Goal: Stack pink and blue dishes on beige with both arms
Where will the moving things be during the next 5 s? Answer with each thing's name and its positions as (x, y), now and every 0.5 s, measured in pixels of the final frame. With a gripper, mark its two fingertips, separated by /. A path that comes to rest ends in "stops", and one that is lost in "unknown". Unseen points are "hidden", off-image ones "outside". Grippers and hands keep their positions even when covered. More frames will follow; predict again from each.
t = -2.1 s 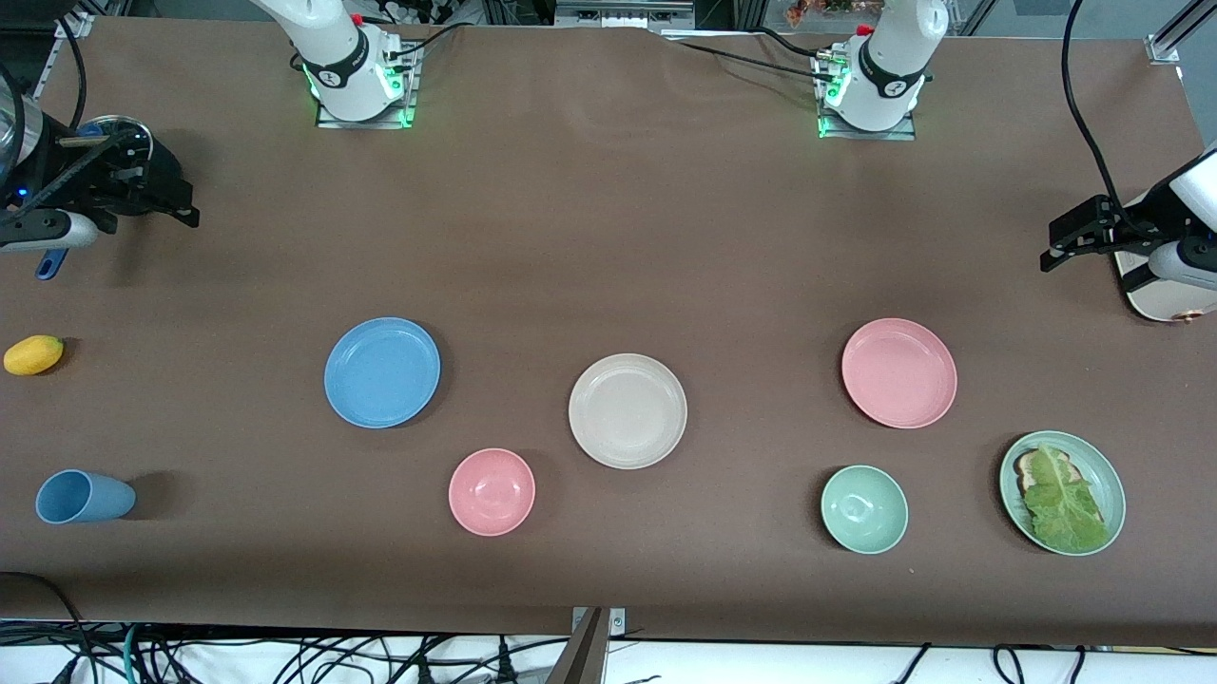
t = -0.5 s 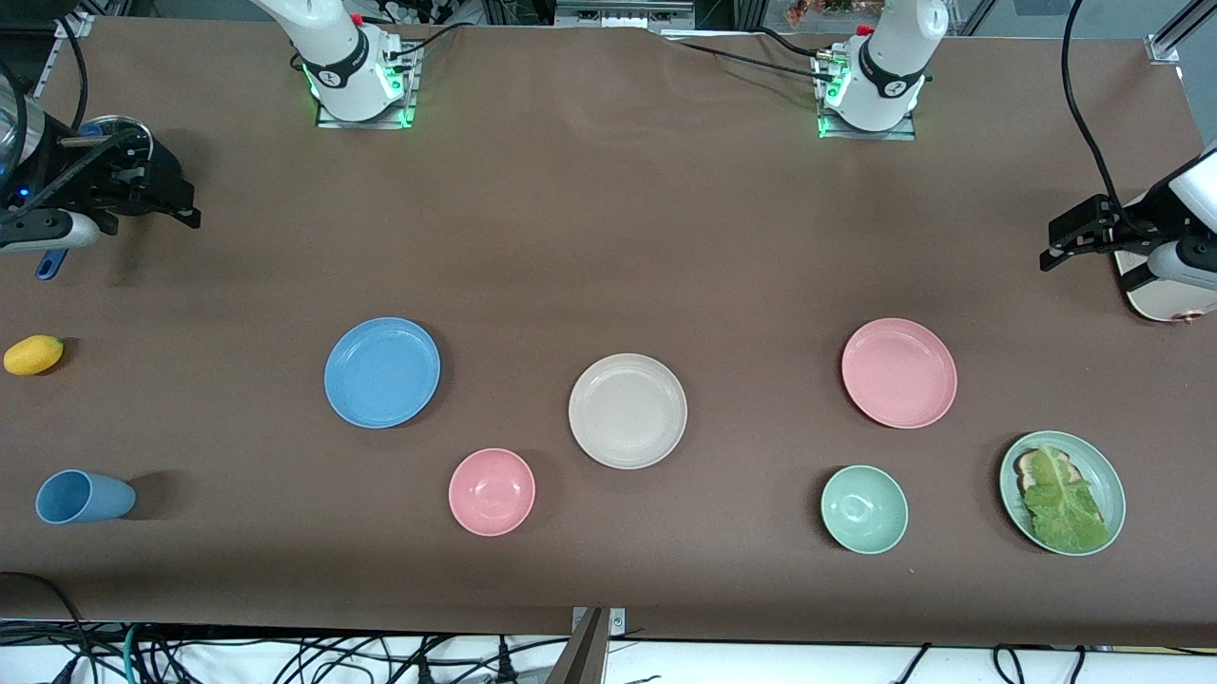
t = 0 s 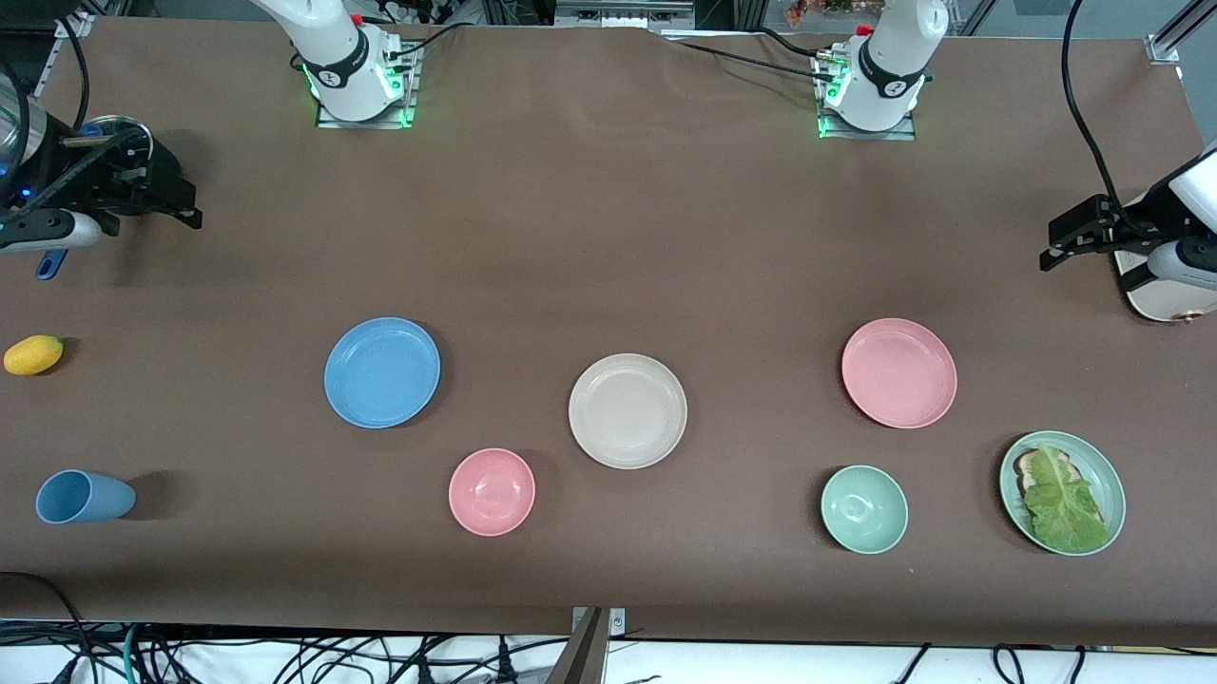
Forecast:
robot's left gripper: (1045, 263)/(1121, 282) (1045, 262)/(1121, 281) (1045, 262)/(1121, 281) (1045, 262)/(1121, 281) (1044, 262)/(1121, 281) (1044, 261)/(1120, 280) (1044, 260)/(1119, 279) (1050, 261)/(1126, 278) (1046, 298)/(1112, 309) (1030, 334)/(1085, 339) (983, 378)/(1032, 382)
robot's right gripper: (121, 229)/(197, 223) (122, 229)/(197, 222) (123, 228)/(198, 221) (124, 226)/(199, 220) (126, 225)/(201, 219) (127, 225)/(201, 219) (127, 225)/(201, 219) (130, 226)/(204, 220) (130, 228)/(204, 222) (117, 229)/(192, 225) (144, 255)/(215, 251)

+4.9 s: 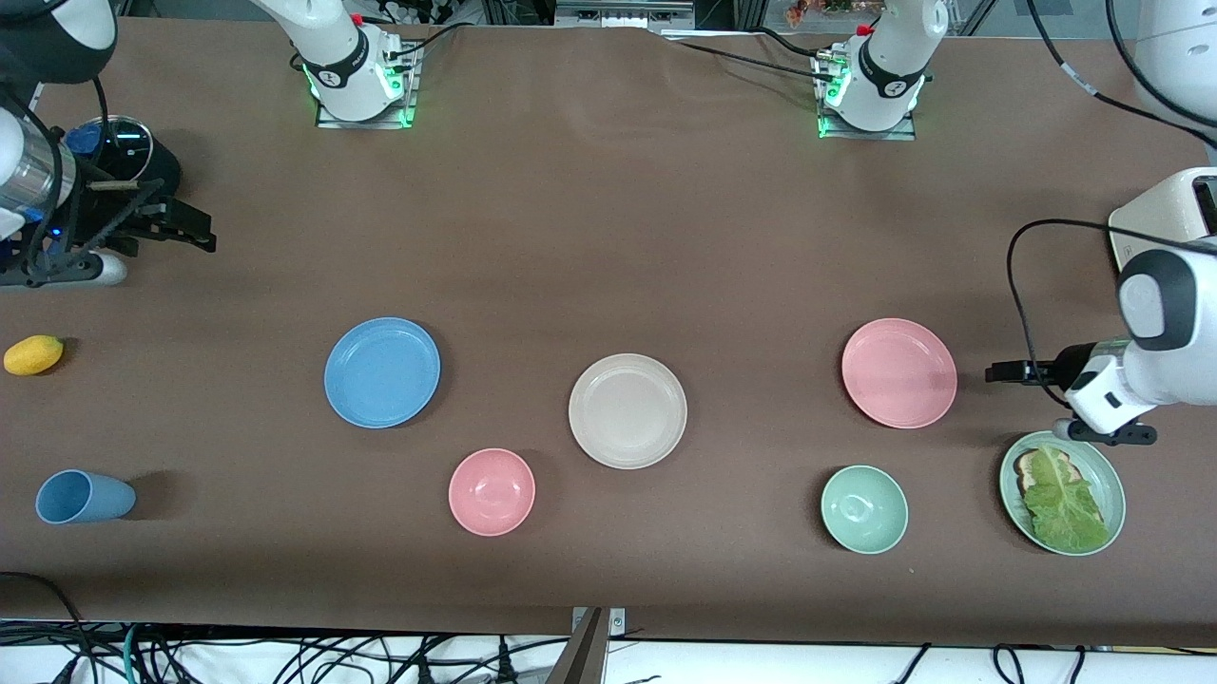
pink plate: (899, 372) (899, 372) (893, 373) (884, 379) (852, 384) (740, 383) (625, 389) (629, 404) stops
blue plate: (382, 372) (382, 372) (382, 372) (382, 372) (382, 372) (382, 372) (384, 369) (378, 374) (398, 373) (464, 355) (528, 349)
robot's left gripper: (989, 375)/(1039, 379) (940, 381)/(987, 383) (927, 380)/(950, 381) (945, 382)/(948, 382) (914, 380)/(917, 380) (800, 370)/(802, 369) (677, 375)/(680, 375) (687, 391)/(689, 391) (680, 394)/(699, 390) (720, 417)/(767, 402) (832, 415)/(881, 404)
robot's right gripper: (140, 251)/(211, 246) (213, 304)/(273, 301) (265, 332)/(317, 330) (316, 354)/(363, 353) (313, 362)/(358, 362) (320, 365)/(353, 365) (329, 370)/(334, 370) (317, 374)/(319, 374) (309, 375)/(311, 375) (352, 357)/(355, 357) (479, 335)/(482, 335)

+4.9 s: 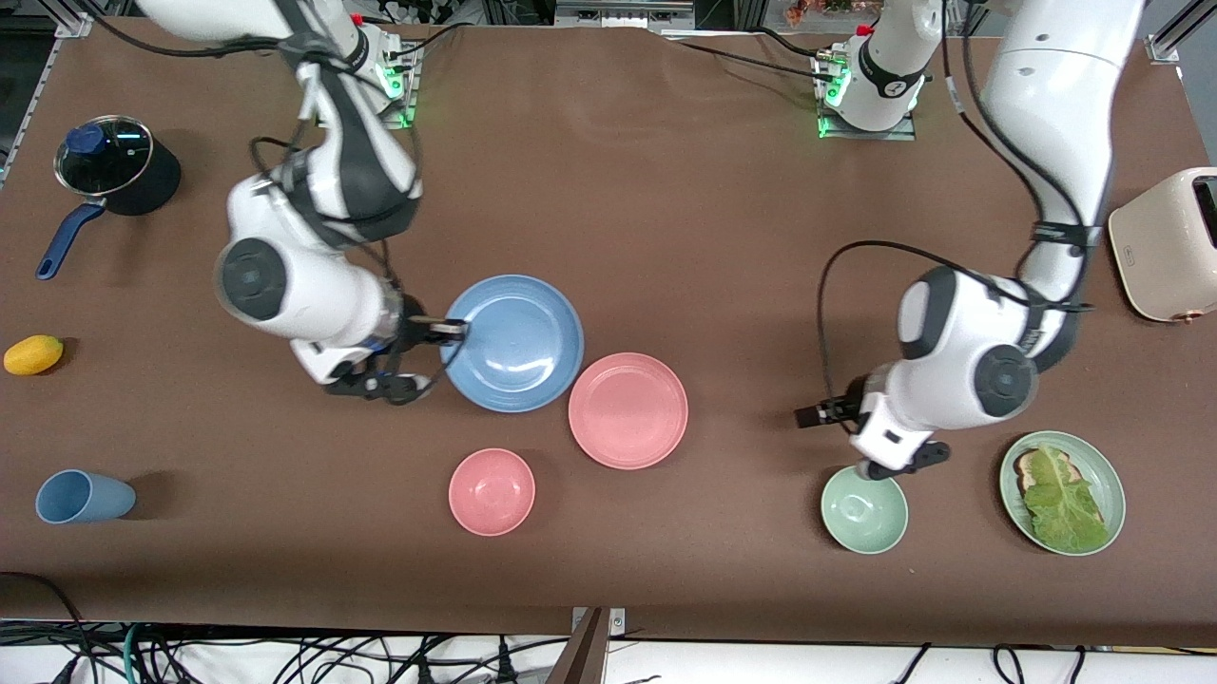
blue plate: (512, 342) (571, 366) (615, 387) (624, 399) (626, 407) stops
robot's left gripper: (797, 416)/(846, 403) (924, 405)/(975, 397) (1006, 346)/(1070, 344) (1031, 250)/(1104, 249) (1051, 208)/(1131, 211) (1046, 219)/(1124, 223) (1052, 226)/(1132, 231) (1054, 234)/(1134, 238) stops
robot's right gripper: (441, 340)/(444, 340) (538, 342)/(541, 342) (559, 372)/(562, 372) (567, 387)/(570, 388) (564, 394)/(575, 396) (508, 400)/(551, 406) (358, 398)/(416, 409) (240, 316)/(310, 318) (156, 236)/(229, 237) (158, 220)/(232, 220) (153, 219)/(228, 220)

